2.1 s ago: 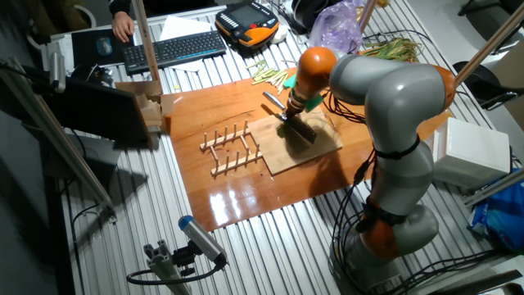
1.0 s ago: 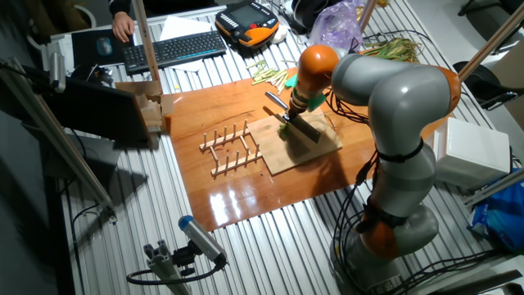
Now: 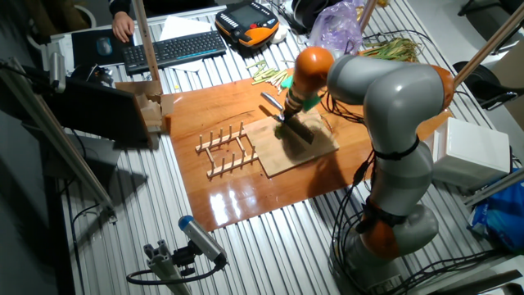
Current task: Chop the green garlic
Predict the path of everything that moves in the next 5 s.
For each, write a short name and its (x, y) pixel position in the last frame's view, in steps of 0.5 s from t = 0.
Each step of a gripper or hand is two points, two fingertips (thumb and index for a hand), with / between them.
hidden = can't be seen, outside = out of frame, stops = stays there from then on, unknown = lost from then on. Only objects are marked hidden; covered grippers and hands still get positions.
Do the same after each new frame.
steel cleaver: (290, 120) (288, 114) (286, 115) (287, 117) (287, 116) (281, 114) (273, 114) (266, 117) (259, 118) (252, 117) (246, 117)
gripper: (283, 121)/(283, 121) (283, 116)/(284, 116) (280, 119)/(280, 119) (281, 118)/(282, 118) (281, 118)/(281, 118) (275, 116)/(276, 116) (267, 116)/(267, 116) (257, 120)/(257, 120) (256, 121)/(257, 121) (256, 121)/(256, 121) (243, 121)/(243, 121)

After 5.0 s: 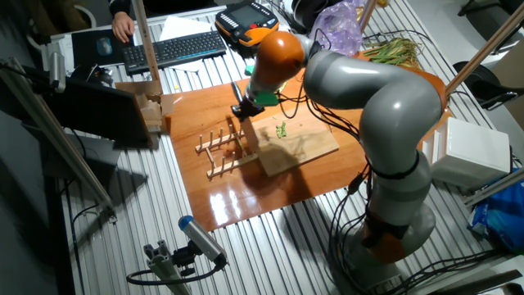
steel cleaver: (246, 117) (241, 120) (242, 125) (242, 129) (242, 132) (242, 135) (241, 136) (239, 136) stops
gripper: (243, 121)/(243, 121) (236, 120)/(237, 120) (239, 127)/(240, 127) (240, 130)/(240, 129) (240, 134)/(241, 134) (240, 136)/(241, 136) (239, 137)/(240, 137) (238, 137)/(239, 137) (238, 137)/(240, 136) (236, 136)/(243, 134) (238, 132)/(245, 131)

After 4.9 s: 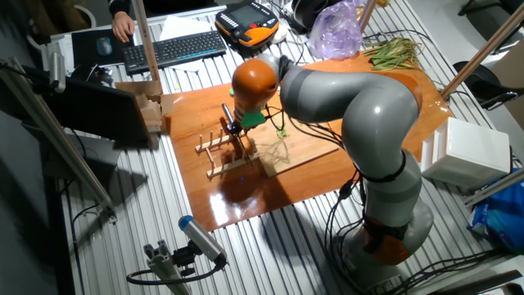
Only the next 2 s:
human hand: (133, 34)/(126, 42) (155, 27)/(151, 36) (178, 21)/(175, 31) (200, 33)/(198, 42) (193, 34)/(189, 46)
gripper: (238, 134)/(245, 132) (245, 124)/(247, 124) (252, 120)/(252, 120) (250, 121)/(250, 121) (248, 123)/(248, 123)

